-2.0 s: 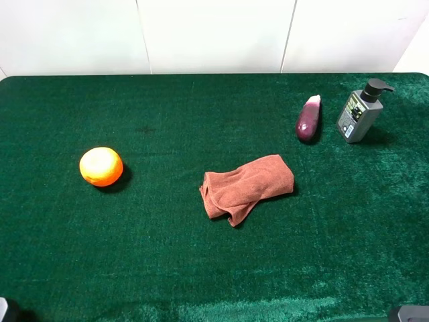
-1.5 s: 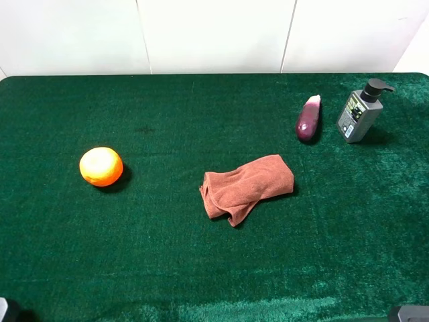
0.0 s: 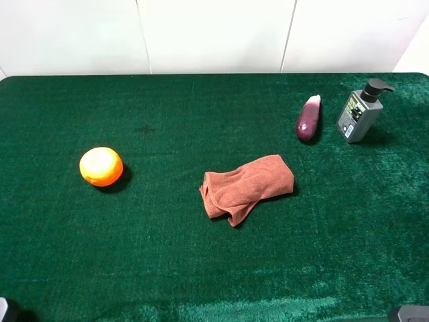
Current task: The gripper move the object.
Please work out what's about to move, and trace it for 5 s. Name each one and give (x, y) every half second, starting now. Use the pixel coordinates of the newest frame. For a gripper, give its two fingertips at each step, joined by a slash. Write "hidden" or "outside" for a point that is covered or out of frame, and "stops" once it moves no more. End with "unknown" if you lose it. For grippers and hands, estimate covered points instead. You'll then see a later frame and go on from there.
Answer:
black robot gripper: outside outside outside (408, 69)/(427, 52) (326, 107)/(389, 86) (269, 138)/(319, 111) (275, 111)/(326, 98) (286, 95)/(336, 94) (284, 102)/(330, 103) (283, 113)/(327, 113) (284, 121)/(325, 120)

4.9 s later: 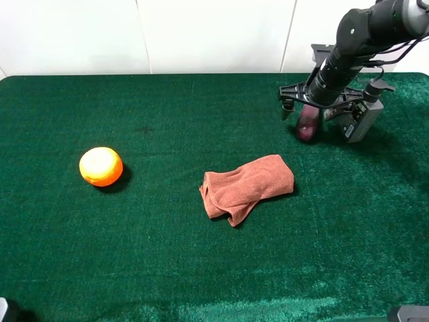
purple eggplant: (308, 119) (308, 119) (308, 119) (311, 109) (308, 93) (281, 75) (235, 75) (192, 95) (173, 115) (165, 131) (157, 147)
black robot gripper: (283, 119)/(326, 119) (290, 125)/(321, 123) (294, 128)/(317, 125) (296, 117)/(321, 115) (291, 103)/(318, 100) (263, 87)/(292, 82) (219, 88)/(248, 81) (177, 109)/(206, 101) (159, 130)/(187, 121) (153, 148)/(179, 137) (147, 165)/(170, 154)

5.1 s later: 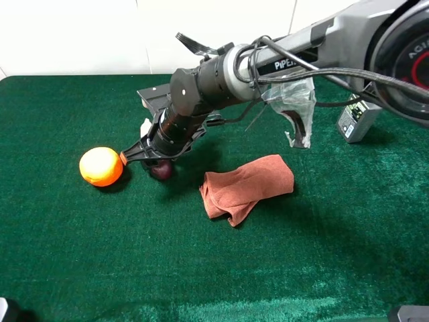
black robot gripper: (145, 168)/(169, 156) (142, 169)/(172, 156) (138, 173)/(178, 153) (144, 159)/(189, 137) (182, 123)/(229, 103) (254, 85)/(310, 65) (334, 64)/(405, 44) outside outside outside outside

